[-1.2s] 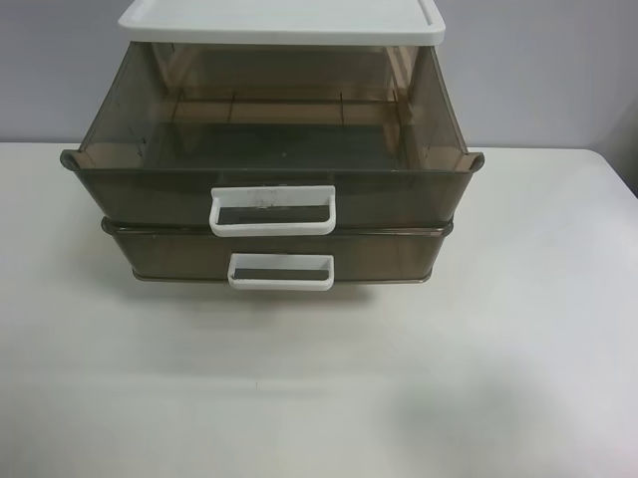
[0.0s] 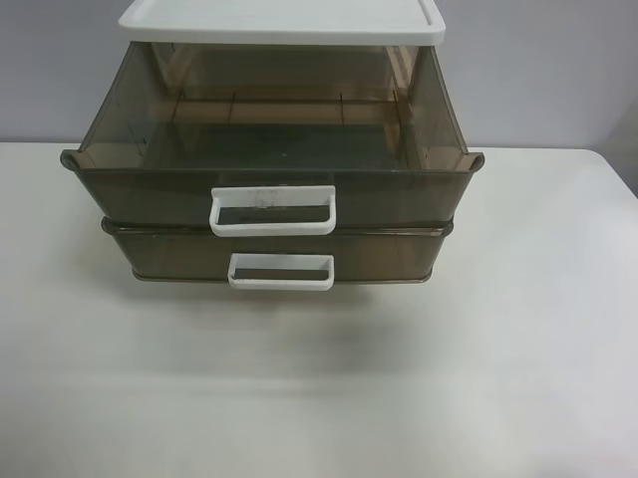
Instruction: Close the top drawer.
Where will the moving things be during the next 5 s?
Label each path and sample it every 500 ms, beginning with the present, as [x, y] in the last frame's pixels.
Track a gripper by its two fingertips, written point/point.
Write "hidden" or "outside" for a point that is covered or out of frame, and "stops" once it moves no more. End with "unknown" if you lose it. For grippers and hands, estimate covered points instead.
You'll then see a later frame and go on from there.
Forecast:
translucent brown drawer with white handle: [274, 138] [274, 138] [274, 138] [275, 131] [277, 123] [278, 116] [284, 99] [284, 89] [283, 81] stops
black robot gripper: outside outside [177, 349]/[317, 403] [180, 327]/[295, 375] [183, 305]/[273, 346] [186, 284]/[251, 318] [209, 216]/[264, 250] [200, 182]/[249, 214] [180, 149]/[224, 182] [194, 133]/[228, 172] [230, 126]/[257, 145]

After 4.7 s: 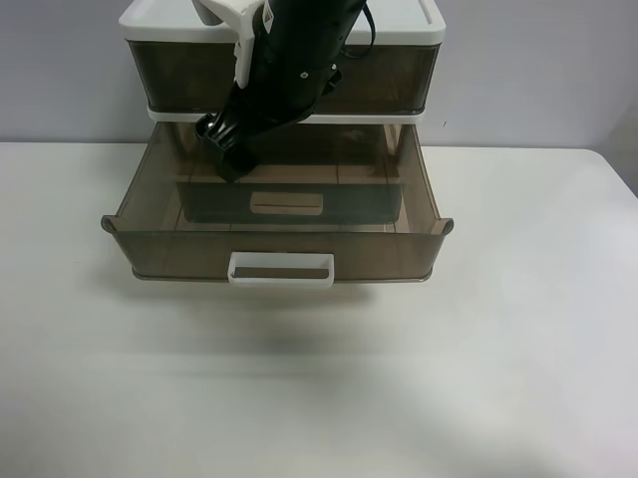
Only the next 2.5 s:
black robot gripper: [206, 129]/[235, 171] [249, 125]/[274, 133] [427, 144]/[444, 154] outside outside outside

